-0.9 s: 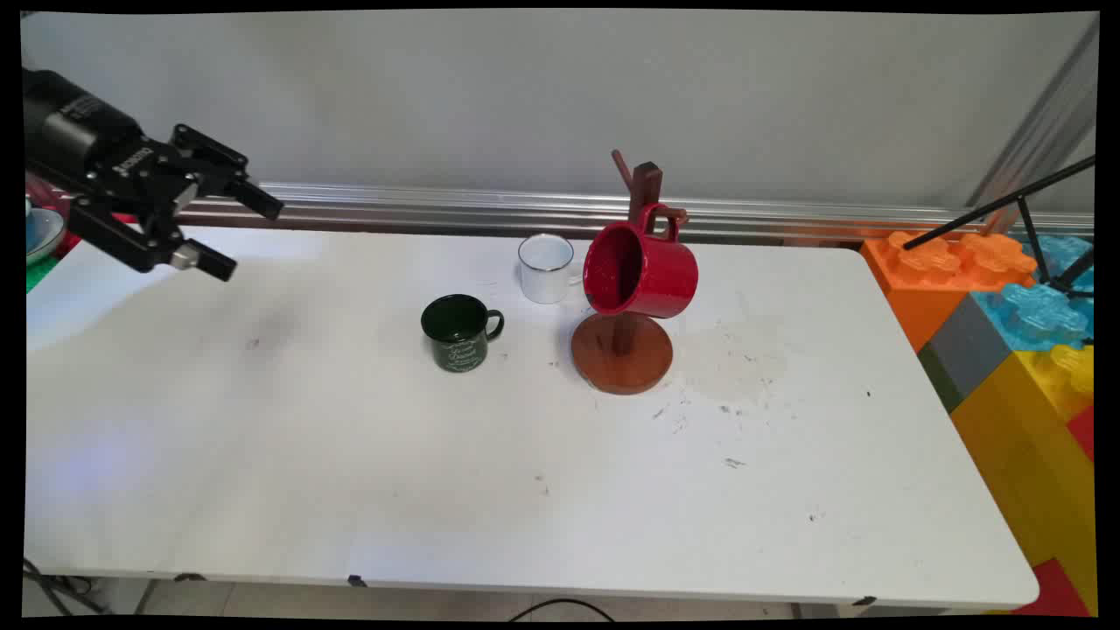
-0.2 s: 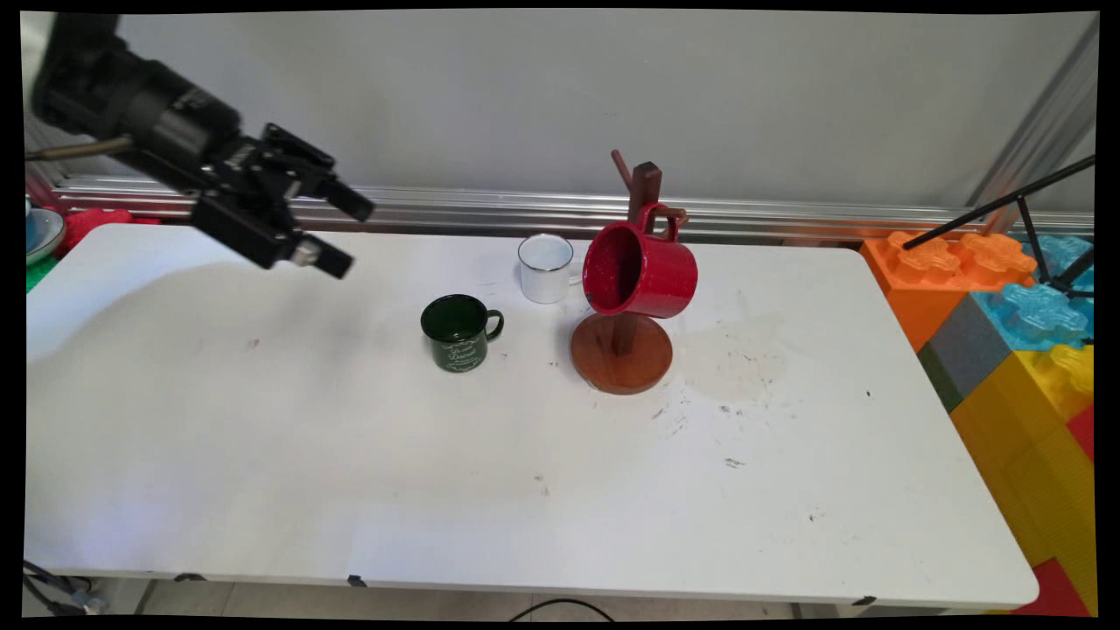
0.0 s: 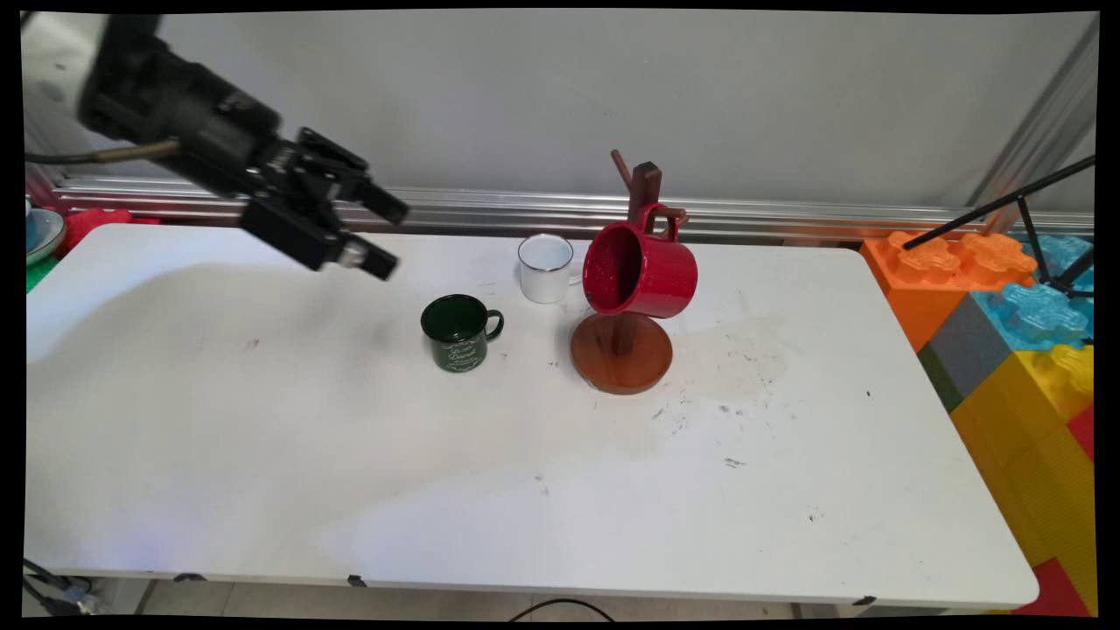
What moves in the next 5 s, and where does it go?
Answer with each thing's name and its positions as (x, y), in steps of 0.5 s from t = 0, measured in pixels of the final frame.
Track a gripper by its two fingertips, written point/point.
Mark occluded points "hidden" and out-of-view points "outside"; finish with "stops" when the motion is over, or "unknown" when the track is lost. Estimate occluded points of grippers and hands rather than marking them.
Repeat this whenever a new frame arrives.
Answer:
red mug: (641, 268) (641, 268) (641, 268) (641, 268) (641, 268) (641, 268) (642, 265) (649, 252) (653, 240) (648, 246) (633, 257)
robot gripper: (390, 268)/(403, 215) (536, 265)/(518, 218) (628, 282)/(590, 238) (664, 303)/(617, 254) (691, 315)/(638, 264) (697, 312)/(646, 266) (687, 299)/(650, 269) (677, 281)/(657, 265) (675, 266)/(661, 256) (671, 272)/(659, 262) (653, 289)/(644, 277)

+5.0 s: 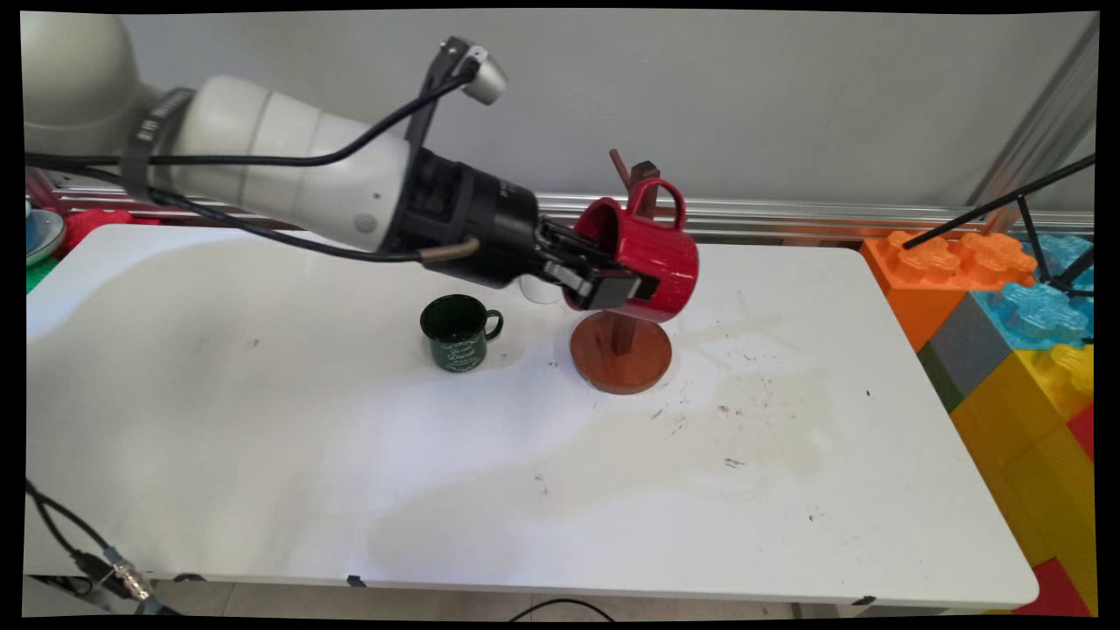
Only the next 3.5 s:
red mug: (633, 257) (581, 263) (518, 292) (468, 335) (453, 368) (457, 387) (461, 396) (465, 404)
robot gripper: (653, 289)/(644, 277) (592, 299)/(588, 286) (517, 331)/(520, 316) (458, 375)/(466, 360) (441, 406)/(451, 390) (446, 423)/(457, 404) (452, 434)/(464, 407) (459, 444)/(471, 411)

